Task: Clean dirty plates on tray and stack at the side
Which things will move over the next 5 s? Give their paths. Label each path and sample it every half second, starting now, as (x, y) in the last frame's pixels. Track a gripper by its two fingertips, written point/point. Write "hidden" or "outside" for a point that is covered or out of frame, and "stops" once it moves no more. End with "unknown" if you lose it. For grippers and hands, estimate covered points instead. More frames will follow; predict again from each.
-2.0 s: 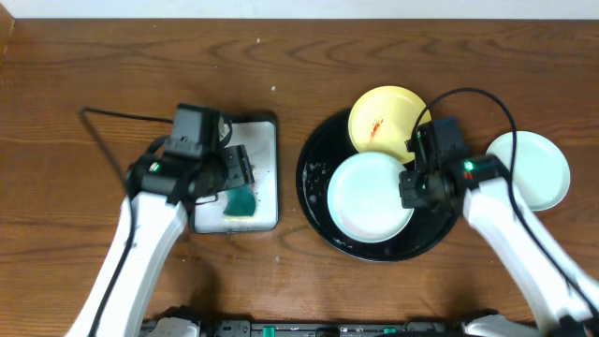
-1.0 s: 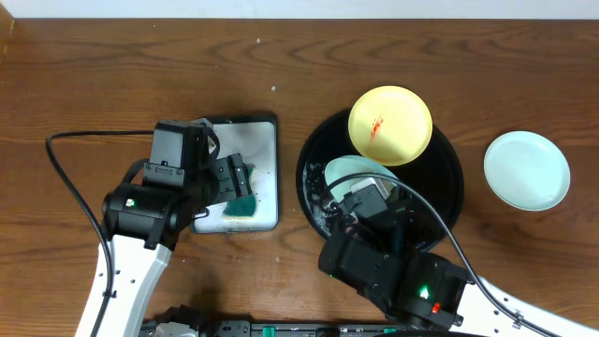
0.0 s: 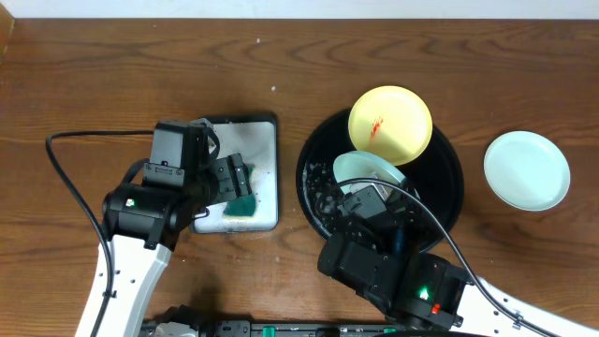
pale green plate: (373, 182) (395, 174) (394, 175) (394, 175) (394, 174) (424, 162) (488, 143) (513, 159) (528, 169) stops
yellow plate: (390, 125) (390, 125) (390, 125) (390, 125) (390, 125) (390, 125) (390, 125) (390, 125) (390, 125) (389, 131) (388, 151)
robot's right gripper: (407, 181)/(407, 181) (429, 174)/(429, 174) (427, 176)/(427, 176) (426, 175)/(426, 175) (426, 175)/(426, 175) (455, 164)/(455, 164) (565, 166)/(565, 166) (573, 187)/(581, 201) (455, 122)/(483, 128) (424, 126)/(439, 125) (430, 157)/(430, 157)

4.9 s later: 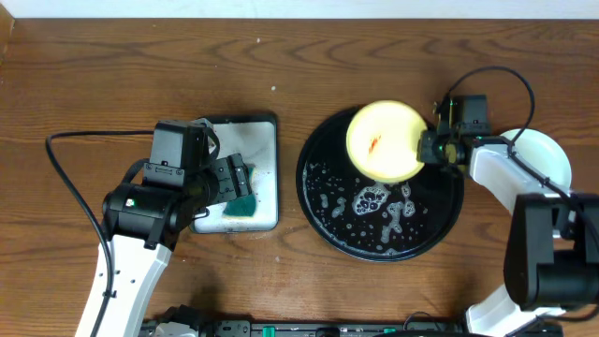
yellow plate: (387, 141) (388, 190) (368, 195) stops
green and yellow sponge: (239, 192) (239, 192) (239, 192) (239, 192) (241, 193) (243, 193) (243, 194) (243, 196) (241, 199) (313, 192) (362, 192)
robot's left gripper: (205, 179)/(245, 170) (205, 179)/(245, 170) (205, 179)/(245, 170) (214, 192)/(244, 186) (241, 193)/(243, 193) (239, 194)/(248, 192) (239, 188)/(241, 188) (233, 196)/(253, 194) (241, 198)/(243, 198) (313, 176)/(315, 176) (367, 199)/(369, 199)
robot's right gripper: (428, 149)/(428, 149) (432, 193)/(432, 193) (407, 192)/(419, 192) (406, 194)/(421, 191) (406, 196)/(421, 194) (403, 197)/(416, 196) (399, 198)/(411, 197) (399, 198)/(412, 197) (402, 189)/(415, 189) (403, 196)/(404, 196) (403, 195)/(403, 195)

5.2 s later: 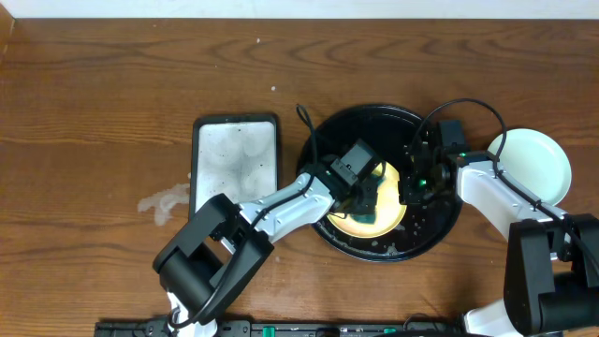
yellow plate: (365, 196) (360, 195) (362, 194) (362, 194) (360, 193) (361, 193) (364, 195) (367, 195) (373, 193) (386, 178) (400, 169)
green and yellow sponge: (368, 198) (341, 190) (365, 190) (363, 196) (346, 185) (363, 181) (349, 196) (285, 191) (234, 187) (233, 183) (232, 181)
robot's left gripper: (361, 201)/(363, 201) (327, 193)/(329, 193) (372, 194)/(374, 194) (360, 207)/(362, 208) (322, 184)/(324, 185) (365, 186)/(366, 186) (348, 210)/(350, 210) (264, 160)/(266, 160) (211, 175)/(238, 169) (199, 169)/(238, 160) (199, 169)/(238, 160)
robot's right gripper: (403, 195)/(403, 195) (398, 199)/(398, 199) (401, 199)/(401, 199) (401, 199)/(401, 199) (396, 200)/(396, 200) (400, 199)/(400, 199) (401, 198)/(401, 198) (408, 198)/(408, 198) (414, 187)/(414, 187) (422, 171)/(422, 171) (419, 166)/(419, 166)

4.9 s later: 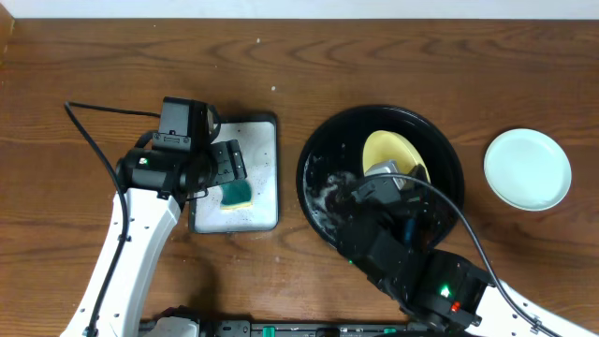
yellow plate: (397, 168) (411, 175) (435, 212) (427, 217) (410, 223) (402, 179) (388, 167) (384, 167) (385, 164) (410, 160) (485, 151)
robot's right gripper: (419, 168)/(419, 168) (422, 165)/(422, 165) (417, 169)/(431, 165) (472, 211)/(497, 224) (449, 239)/(449, 239) (446, 181)/(446, 181) (420, 163)/(420, 163) (410, 168)/(410, 168) (410, 167)/(410, 167) (431, 158)/(431, 158) (517, 170)/(517, 170)

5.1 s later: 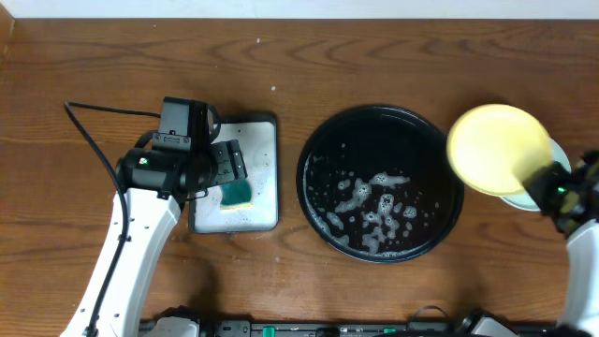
yellow plate: (500, 150) (533, 166) (529, 168) stops
robot's left gripper: (199, 169)/(239, 160) (199, 169)/(239, 160) (199, 169)/(239, 160) (199, 169)/(239, 160) (199, 169)/(239, 160) (199, 169)/(239, 160) (199, 169)/(239, 160) (199, 169)/(239, 160) (199, 169)/(239, 160) (179, 163)/(219, 154) (165, 190)/(204, 184)
robot's right gripper: (536, 181)/(536, 181) (562, 182)/(573, 203) (479, 137)/(498, 146) (389, 203)/(426, 183) (392, 221)/(430, 207) (415, 195)/(465, 175) (418, 202)/(467, 188) stops

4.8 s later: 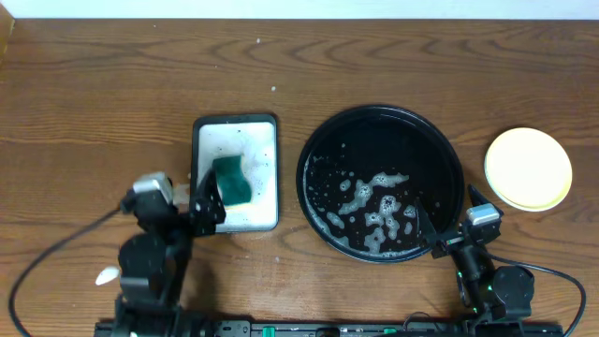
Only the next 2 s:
robot's left gripper: (170, 180)/(210, 174) (163, 190)/(202, 185) (168, 194)/(205, 188) stops

